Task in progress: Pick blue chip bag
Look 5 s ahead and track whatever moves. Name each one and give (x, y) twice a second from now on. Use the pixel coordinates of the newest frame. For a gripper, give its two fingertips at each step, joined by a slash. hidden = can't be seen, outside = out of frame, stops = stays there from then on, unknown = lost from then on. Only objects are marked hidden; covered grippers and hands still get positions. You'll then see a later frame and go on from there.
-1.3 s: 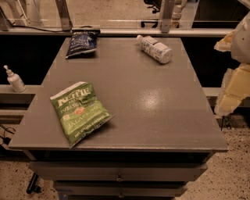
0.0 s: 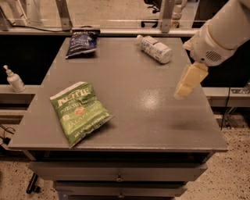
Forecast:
robot gripper: (178, 96)/(184, 46) (154, 81)/(164, 41) (138, 73)/(149, 40) (130, 69)/(141, 39) (120, 62)/(136, 36) (104, 57)/(121, 32) (89, 56)/(105, 33) (81, 59)/(96, 36) (78, 57)/(90, 36) (81, 52)/(89, 39) (86, 46)/(92, 38)

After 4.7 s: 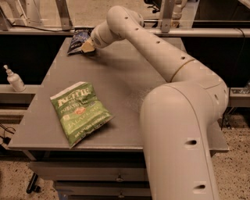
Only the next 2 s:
blue chip bag: (83, 42) (88, 40) (92, 38) (96, 31) (100, 23)
robot gripper: (82, 50)/(89, 40) (88, 45)/(93, 37) (94, 39)/(98, 34) (100, 33)/(105, 26) (106, 26)/(112, 18)

